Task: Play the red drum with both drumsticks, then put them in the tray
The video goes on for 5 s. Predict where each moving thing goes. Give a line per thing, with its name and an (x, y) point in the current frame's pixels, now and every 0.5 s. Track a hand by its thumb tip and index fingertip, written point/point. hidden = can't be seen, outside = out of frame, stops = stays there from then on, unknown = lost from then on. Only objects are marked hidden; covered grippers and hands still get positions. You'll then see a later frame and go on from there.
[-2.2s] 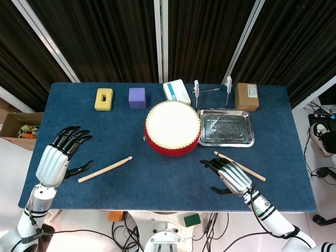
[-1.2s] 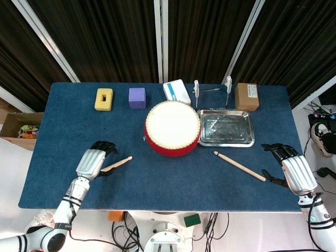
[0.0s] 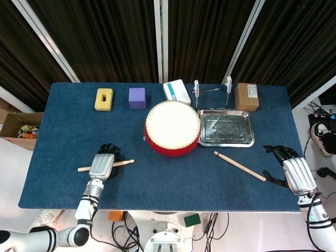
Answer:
wooden drumstick: (106, 165) (107, 155) (93, 150) (85, 147) (83, 146) (80, 147) (78, 148) (78, 150) (79, 151) (82, 153) (80, 155)
left robot hand: (117, 171)/(120, 160) (112, 161)/(114, 146) (96, 148)/(98, 140) (85, 144)/(93, 143) (84, 144)/(91, 148) (88, 146)/(88, 149) (94, 148)/(87, 151) (99, 151)/(89, 155) (98, 152)/(90, 156) (92, 154)/(88, 155) (86, 160)/(83, 154)
right robot hand: (264, 171)/(264, 146) (266, 173)/(267, 148) (263, 176)/(263, 152) (262, 177)/(262, 153) (261, 179)/(259, 155) (259, 179)/(258, 155) (258, 179)/(257, 156) (259, 180)/(258, 156) (260, 181)/(260, 157) (260, 181)/(259, 157) (253, 178)/(252, 156)

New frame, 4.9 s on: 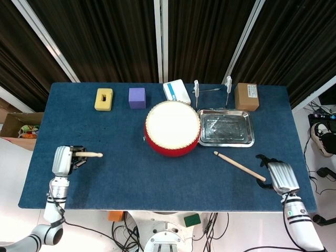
wooden drumstick: (79, 154) (84, 162) (85, 165) (83, 166) (81, 165) (72, 165) (73, 164) (74, 165) (73, 166) (74, 166) (78, 160)
wooden drumstick: (240, 166) (240, 166) (240, 166) (239, 167) (234, 166) (233, 165) (227, 158) (228, 153) (227, 154) (231, 160) (232, 162)
left robot hand: (86, 159)/(82, 153) (89, 163)/(87, 158) (89, 165)/(88, 160) (88, 166)/(86, 161) (87, 165)/(85, 160) (78, 166)/(76, 160) (79, 164)/(77, 159) (80, 165)/(78, 160) (79, 166)/(77, 161) (80, 166)/(78, 161) (84, 161)/(82, 155)
right robot hand: (257, 180)/(256, 156) (236, 173)/(237, 153) (234, 170)/(235, 153) (232, 170)/(232, 155) (227, 169)/(227, 156) (225, 164)/(227, 156) (227, 159)/(224, 146) (226, 155)/(217, 144) (221, 163)/(214, 153) (213, 170)/(213, 164) (213, 170)/(215, 164)

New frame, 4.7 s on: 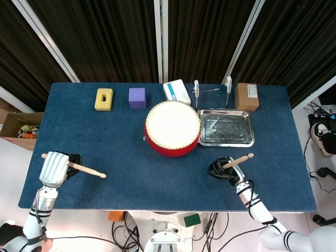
wooden drumstick: (74, 166) (81, 157) (91, 143) (113, 122) (129, 114) (136, 119) (135, 121) (131, 118) (127, 114) (130, 121) (117, 114)
wooden drumstick: (234, 163) (230, 161) (228, 152) (228, 125) (215, 116) (215, 110) (211, 111) (209, 114) (211, 114) (209, 111) (220, 112)
left robot hand: (80, 166)/(78, 161) (86, 157)/(85, 152) (96, 144)/(95, 139) (117, 124)/(115, 118) (132, 117)/(129, 111) (138, 122)/(136, 115) (138, 123)/(135, 117) (133, 121)/(131, 114) (129, 118)/(127, 111) (133, 124)/(131, 118) (120, 117)/(118, 111)
right robot hand: (209, 171)/(214, 167) (215, 169)/(217, 162) (222, 160)/(221, 151) (221, 132)/(220, 123) (208, 123)/(206, 114) (208, 117)/(206, 108) (204, 118)/(202, 109) (203, 121)/(201, 112) (203, 121)/(201, 112) (203, 118)/(201, 109) (214, 119)/(213, 110)

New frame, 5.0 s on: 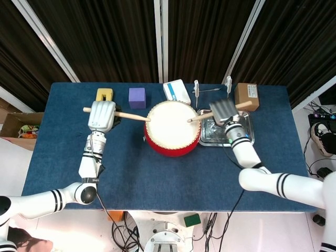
wooden drumstick: (117, 114) (108, 117) (106, 119) (106, 119) (112, 124) (131, 122) (138, 119) (141, 119) (143, 119) stops
wooden drumstick: (220, 112) (246, 122) (230, 123) (229, 132) (228, 127) stops
left robot hand: (120, 117)/(118, 111) (111, 120)/(109, 113) (110, 121)/(108, 115) (110, 122)/(108, 115) (116, 127)/(114, 120) (133, 125)/(132, 119) (141, 122)/(139, 115) (143, 122)/(141, 115) stops
right robot hand: (214, 119)/(213, 110) (240, 129)/(240, 120) (226, 130)/(224, 121) (223, 135)/(217, 121) (235, 140)/(227, 110) (211, 138)/(204, 107) (178, 129)/(174, 111) (170, 128)/(167, 113) (164, 127)/(162, 115) (162, 126)/(160, 115) (161, 126)/(159, 115)

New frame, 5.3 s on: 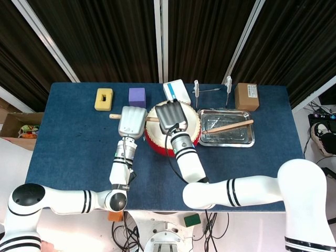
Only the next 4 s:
wooden drumstick: (144, 119) (145, 118) (146, 118) (153, 117) (176, 114) (217, 116) (240, 124) (234, 127) (230, 129)
left robot hand: (145, 122)/(144, 115) (146, 123)/(145, 114) (148, 127)/(150, 108) (140, 127)/(141, 100) (120, 124)/(117, 94) (91, 125)/(82, 95) (75, 130)/(61, 101) (68, 132)/(53, 103) (61, 136)/(46, 108)
right robot hand: (161, 125)/(159, 115) (161, 124)/(159, 115) (162, 123)/(160, 114) (167, 122)/(165, 113) (191, 120)/(189, 110) (233, 123)/(232, 112) (254, 131)/(253, 120) (247, 133)/(245, 122) (245, 135)/(242, 113)

